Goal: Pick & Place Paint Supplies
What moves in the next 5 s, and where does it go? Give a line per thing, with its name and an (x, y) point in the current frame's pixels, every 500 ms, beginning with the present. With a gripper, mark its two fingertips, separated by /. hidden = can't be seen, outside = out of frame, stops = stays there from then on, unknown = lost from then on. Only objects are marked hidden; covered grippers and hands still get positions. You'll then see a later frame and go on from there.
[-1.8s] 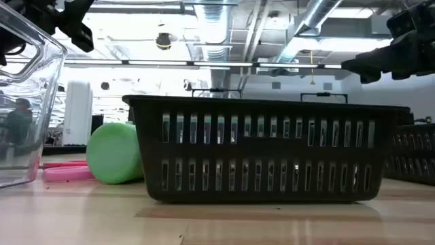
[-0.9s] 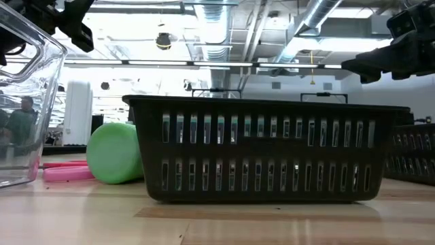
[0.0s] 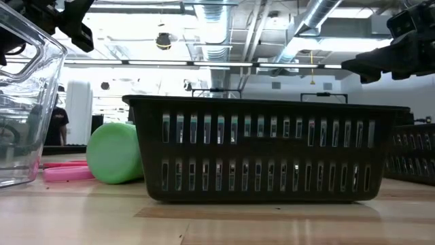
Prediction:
robot's left gripper: outside outside outside outside outside (103, 7)/outside (117, 44)/(108, 36) (118, 41)/(110, 34) (120, 44)/(108, 33) (118, 42)/(102, 28) (115, 40)/(98, 25)
robot's right gripper: (355, 60)/(343, 65) (355, 60)/(343, 65) (355, 60)/(343, 65) (354, 60)/(343, 65) (354, 44)/(343, 56) (355, 23)/(343, 39) (343, 55)/(337, 68) (332, 50)/(325, 66) (296, 77)/(299, 90) (296, 114)/(303, 120) (295, 145)/(304, 146)

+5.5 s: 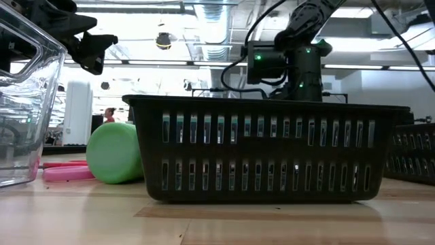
purple paint bottle: hidden hidden (255, 69) (232, 53) (222, 46) (220, 43) (218, 41) (216, 41) (214, 53) (207, 69) (197, 84)
robot's left gripper: (115, 39)/(98, 25) (114, 39)/(99, 26) (116, 22)/(102, 9) (161, 25)/(154, 11) (199, 20)/(193, 5) (213, 15)/outside (218, 17)/(215, 6) (217, 19)/(215, 8) (219, 31)/(217, 22) (211, 52)/(211, 45) (205, 67)/(206, 61)
robot's right gripper: (305, 169)/(310, 167) (304, 143)/(307, 144) (239, 74)/(242, 80) (214, 53)/(216, 56) (211, 49)/(212, 52) (209, 43)/(210, 46) (207, 40)/(209, 44) (200, 45)/(202, 48) (203, 57)/(206, 62) (220, 84)/(222, 88) (230, 37)/(227, 47)

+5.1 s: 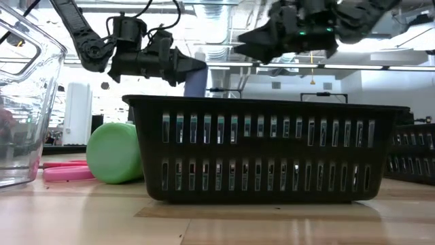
purple paint bottle: (195, 87) (188, 110) (187, 123) stops
robot's left gripper: (203, 70)/(204, 65) (194, 86)/(198, 81) (196, 102)/(201, 98) (200, 92)/(204, 87) (199, 97)/(204, 92) (201, 90)/(205, 85) (196, 66)/(198, 60) (175, 88)/(172, 83) (163, 106)/(165, 86) (164, 118)/(172, 82) (151, 139)/(167, 117)
robot's right gripper: (238, 37)/(235, 47) (267, 27)/(265, 37) (267, 29)/(265, 39) (267, 30)/(264, 39) (267, 30)/(264, 40) (267, 31)/(264, 40) (264, 41)/(261, 50) (260, 59)/(255, 69) (246, 68)/(242, 80) (272, 79)/(267, 87) (282, 81)/(278, 86)

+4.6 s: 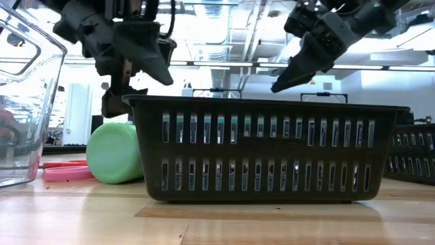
green paint bottle: (125, 152) (125, 152) (133, 134) (141, 116) (152, 98) (166, 82) (177, 68) (181, 62) (184, 55) (191, 53) (199, 52)
robot's left gripper: (161, 120)/(172, 87) (155, 145)/(172, 124) (152, 169)/(164, 156) (162, 154)/(166, 147) (196, 66)/(198, 56) (192, 49)/(194, 42) (193, 52)/(195, 44) (194, 47)/(195, 39) (195, 40)/(197, 32) (214, 35)/(216, 26) (214, 36)/(217, 28)
robot's right gripper: (278, 81)/(273, 88) (282, 82)/(278, 86) (281, 82)/(277, 85) (279, 80)/(276, 84) (255, 22)/(248, 33) (226, 17)/(223, 31) (208, 23)/(206, 37) (201, 8)/(198, 24) (199, 2)/(197, 16) (198, 4)/(197, 18) (198, 7)/(196, 18)

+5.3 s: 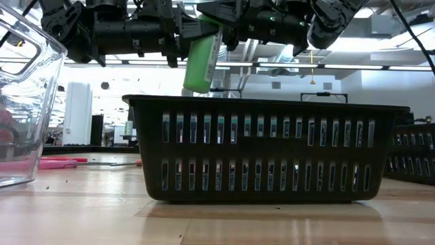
green paint bottle: (203, 51) (203, 51) (203, 51) (203, 53) (207, 66) (219, 91) (223, 114) (219, 125) stops
robot's left gripper: (214, 36)/(217, 28) (214, 37)/(217, 27) (214, 37)/(217, 27) (208, 39)/(209, 28) (172, 27)/(168, 13) (159, 40)/(155, 29) (159, 41)/(155, 29) (159, 41)/(155, 30) (159, 42)/(155, 30) (159, 43)/(155, 32) (160, 48)/(155, 36)
robot's right gripper: (198, 6)/(196, 17) (198, 6)/(196, 17) (198, 6)/(196, 17) (197, 8)/(196, 19) (199, 17)/(199, 26) (209, 58)/(214, 63) (208, 84)/(213, 88) (205, 98)/(211, 101) (203, 97)/(211, 102) (200, 83)/(209, 90) (203, 7)/(206, 19)

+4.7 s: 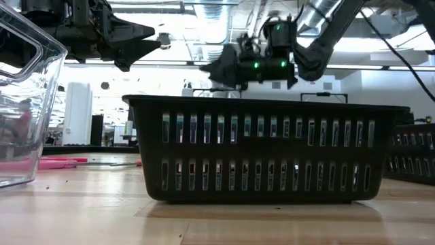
robot's left gripper: (159, 43)/(155, 32) (161, 56)/(157, 44) (191, 85)/(191, 75) (202, 105)/(206, 99) (200, 105)/(202, 99) (206, 129)/(210, 131) (200, 133)/(205, 140) (201, 139)/(202, 141) (214, 116)/(214, 125) (207, 128)/(206, 136) (202, 136)/(200, 141)
robot's right gripper: (200, 65)/(208, 73) outside (276, 14)/(272, 27) (305, 20)/(298, 33) (304, 22)/(298, 34) stops

